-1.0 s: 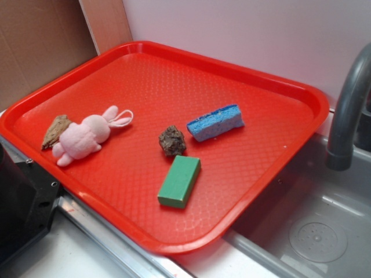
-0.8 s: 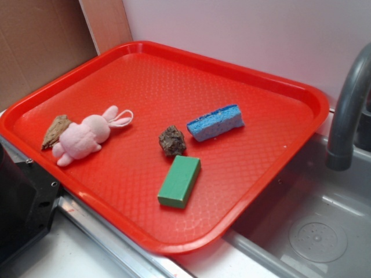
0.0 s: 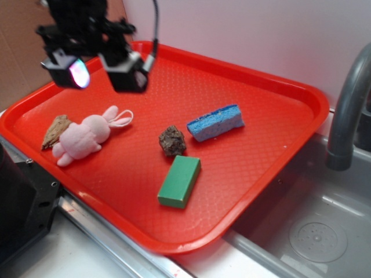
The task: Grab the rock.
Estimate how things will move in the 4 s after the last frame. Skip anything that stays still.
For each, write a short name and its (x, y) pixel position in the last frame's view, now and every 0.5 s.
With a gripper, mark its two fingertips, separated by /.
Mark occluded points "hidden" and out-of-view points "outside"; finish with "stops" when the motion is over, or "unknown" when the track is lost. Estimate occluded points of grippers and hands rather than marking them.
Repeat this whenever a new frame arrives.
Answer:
brown rock: (172, 141) (192, 134) (246, 101) (246, 101) (246, 101) (246, 101) (244, 100) (242, 99) (188, 61)
blue sponge: (216, 123) (228, 119) (281, 97) stops
robot's right gripper: (85, 88)/(131, 91) (138, 121)/(180, 132) (159, 117)/(195, 128) (157, 52)/(185, 63) (221, 91)/(243, 114) (233, 97)/(258, 122) (235, 93)/(261, 115) (238, 98)/(259, 113) (169, 56)/(190, 68)

